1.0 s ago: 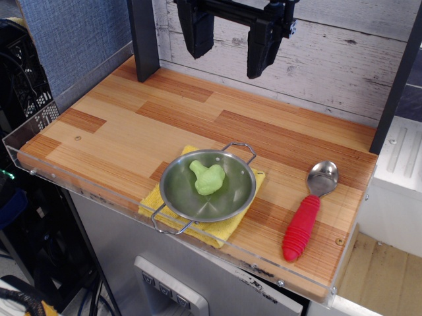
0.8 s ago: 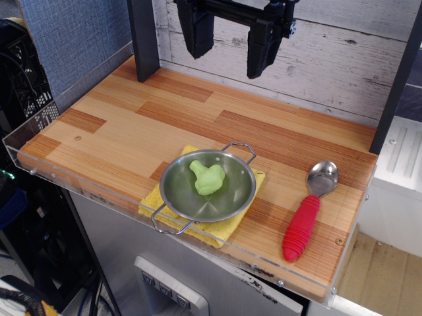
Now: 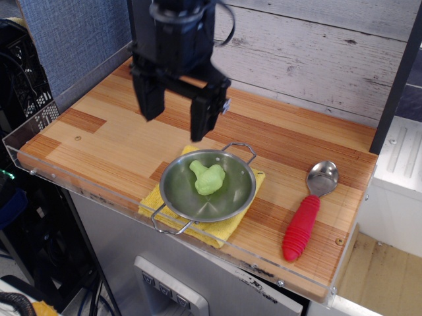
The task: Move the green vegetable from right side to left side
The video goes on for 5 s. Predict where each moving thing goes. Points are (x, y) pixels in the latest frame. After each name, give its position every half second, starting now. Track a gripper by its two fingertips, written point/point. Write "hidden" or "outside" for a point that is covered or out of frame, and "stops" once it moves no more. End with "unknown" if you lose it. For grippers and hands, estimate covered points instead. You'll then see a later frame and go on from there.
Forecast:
green toy broccoli: (208, 178) (208, 178) (208, 178) (208, 180) (210, 181) (213, 180) (216, 162) (173, 64) (100, 41) (108, 65) (117, 88)
black robot gripper: (152, 118)/(198, 139) (168, 148)/(211, 170) (189, 171)/(229, 196) (184, 176)/(225, 199) (185, 182)/(224, 206) (195, 187)/(223, 205) (202, 172)/(228, 188) (159, 76)/(188, 88) (85, 55)/(111, 61) (94, 76)/(118, 84) (103, 98)/(125, 107)

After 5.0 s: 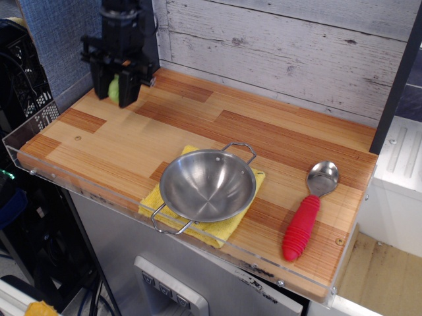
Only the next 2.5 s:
green toy broccoli: (117, 88) (100, 94) (96, 101) (98, 103) (108, 105) (108, 105)
black robot gripper: (103, 98)/(125, 107) (87, 104)/(108, 112) (83, 112)/(104, 118) (75, 106)/(104, 114) (64, 72)/(104, 78) (113, 54)/(154, 66)

